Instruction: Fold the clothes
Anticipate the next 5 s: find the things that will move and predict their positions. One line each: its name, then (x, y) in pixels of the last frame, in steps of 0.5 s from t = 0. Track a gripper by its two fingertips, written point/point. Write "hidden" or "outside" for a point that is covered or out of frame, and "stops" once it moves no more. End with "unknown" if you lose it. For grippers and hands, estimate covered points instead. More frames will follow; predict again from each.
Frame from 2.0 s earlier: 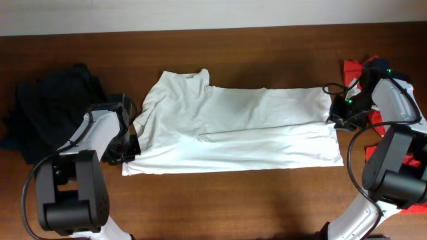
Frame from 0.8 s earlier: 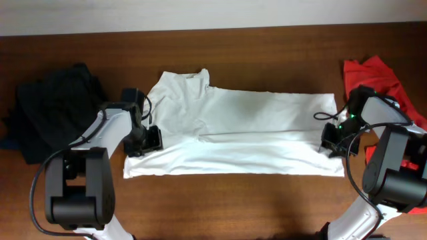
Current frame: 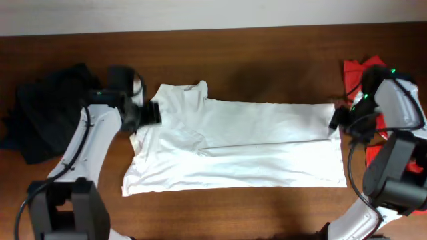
white T-shirt: (231, 143) (231, 143) (231, 143) (231, 143) (231, 143) (231, 143) (231, 143) (231, 143) (232, 155) (230, 162) (228, 169)
robot's left gripper: (138, 123)/(159, 119) (149, 82)/(168, 80) (164, 90)/(164, 90) (163, 94)/(163, 94) (162, 101)/(162, 101) (162, 102)/(162, 102) (162, 103)/(163, 102) (158, 97)/(158, 97) (140, 125)/(140, 125) (135, 143)/(135, 143) (134, 160)/(134, 160)
robot's right gripper: (329, 135)/(348, 145) (329, 128)/(348, 138) (329, 124)/(348, 134) (323, 94)/(347, 103) (320, 107)/(337, 113) (322, 103)/(336, 109) (328, 106)/(330, 107) (336, 110)/(336, 110) (337, 131)/(337, 131) (352, 135)/(352, 135) (350, 160)/(351, 160)

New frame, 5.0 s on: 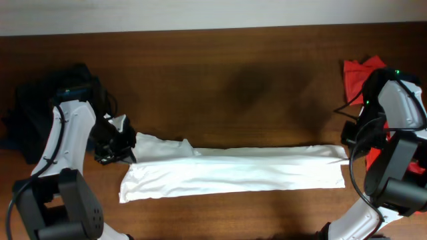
robot's left gripper: (134, 160)/(134, 160) (131, 175)/(141, 172) (171, 143)/(181, 142) (185, 141)/(197, 140) (181, 139)/(190, 139) (183, 144)/(183, 144) (178, 166)/(178, 166) (196, 173)/(201, 174) (159, 150)/(171, 150) (142, 159)/(151, 157) (133, 164)/(139, 162)
robot's right gripper: (350, 160)/(351, 160) (350, 161)/(355, 163) (338, 157)/(344, 159) (335, 161)/(340, 163) (335, 160)/(340, 163) (334, 160)/(340, 163) (333, 160)/(341, 163) (333, 160)/(341, 163) (333, 160)/(341, 163) (333, 160)/(341, 163) (330, 159)/(347, 165)

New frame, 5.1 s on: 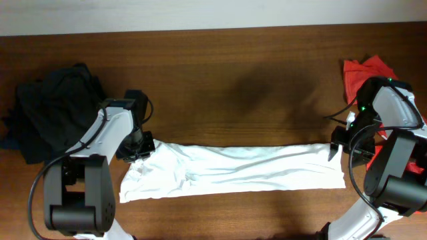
white T-shirt: (228, 169) (230, 170) (234, 168) (233, 166) (223, 167) (213, 167) (213, 167) (213, 167) (217, 167) (195, 158) (199, 156)
robot's left gripper: (133, 161)/(140, 159) (137, 159)/(147, 156) (137, 159)/(148, 156) (136, 157)/(149, 154) (136, 157)/(149, 154) (136, 157)/(149, 154) (134, 160)/(151, 156) (140, 173)/(159, 170) (162, 167)/(162, 167) (128, 138)/(128, 138) (192, 140)/(192, 140)
robot's right gripper: (329, 160)/(347, 167) (316, 165)/(345, 175) (330, 161)/(331, 161) (315, 148)/(315, 148) (269, 155)/(272, 155) (239, 161)/(257, 158) (247, 159)/(264, 156) (275, 148)/(293, 149) (281, 147)/(299, 147) (303, 144)/(321, 146) (303, 144)/(321, 146)

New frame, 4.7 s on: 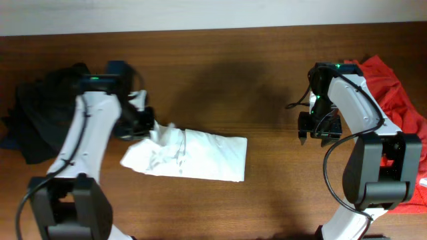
white T-shirt: (187, 154) (207, 157) (215, 158) (219, 153) (218, 151) (221, 153) (232, 158) (232, 159) (230, 163) (244, 165) (244, 165)
robot's left gripper: (152, 136)/(152, 136) (206, 143)/(206, 143) (220, 142)/(220, 142) (245, 141)/(257, 144) (173, 113)/(187, 111) (167, 113)/(181, 111) (167, 115)/(181, 112) (188, 117)/(202, 119) (185, 152)/(200, 153) (181, 165)/(194, 166) (211, 125)/(227, 129)
robot's right gripper: (303, 144)/(321, 146) (303, 144)/(321, 146) (303, 144)/(321, 146) (298, 143)/(319, 145) (244, 151)/(262, 149) (230, 170)/(246, 166) (270, 174)/(280, 173) (270, 167)/(281, 167) (251, 183)/(263, 181) (279, 153)/(293, 153) (295, 135)/(314, 135)

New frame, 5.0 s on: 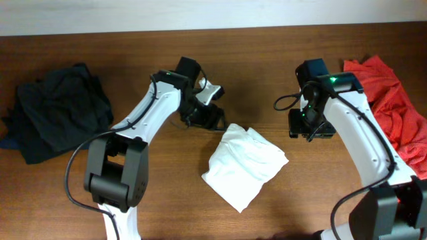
white T-shirt: (244, 165) (243, 164) (204, 133) (117, 83) (78, 86) (58, 89) stops
robot's left gripper: (211, 125)/(227, 129) (239, 151)/(246, 154) (216, 116)/(216, 116) (110, 67)/(111, 67) (43, 71)/(44, 71) (14, 95)/(43, 77) (67, 57)/(101, 49) (115, 116)/(150, 113) (103, 130)/(143, 131) (103, 176)/(144, 177) (105, 181)/(145, 182)
robot's right gripper: (295, 135)/(314, 135) (296, 138)/(315, 138) (302, 137)/(322, 138) (316, 137)/(335, 140) (316, 137)/(336, 140) (315, 137)/(336, 140) (289, 128)/(320, 133) (288, 143)/(319, 148) (310, 152)/(348, 152) (318, 158)/(358, 158) (323, 161)/(366, 159)

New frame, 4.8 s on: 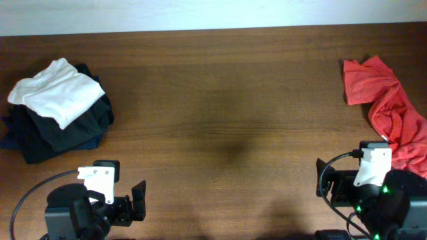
robot's left gripper: (105, 181)/(145, 182) (105, 181)/(145, 182) (105, 181)/(145, 183) (105, 181)/(145, 183) (105, 181)/(145, 183) (105, 181)/(145, 183) (103, 179)/(144, 181) (105, 157)/(144, 159) (113, 151)/(150, 154) stops
robot's right gripper: (318, 160)/(359, 159) (316, 157)/(357, 153) (301, 142)/(338, 138) (295, 147)/(330, 142) stops

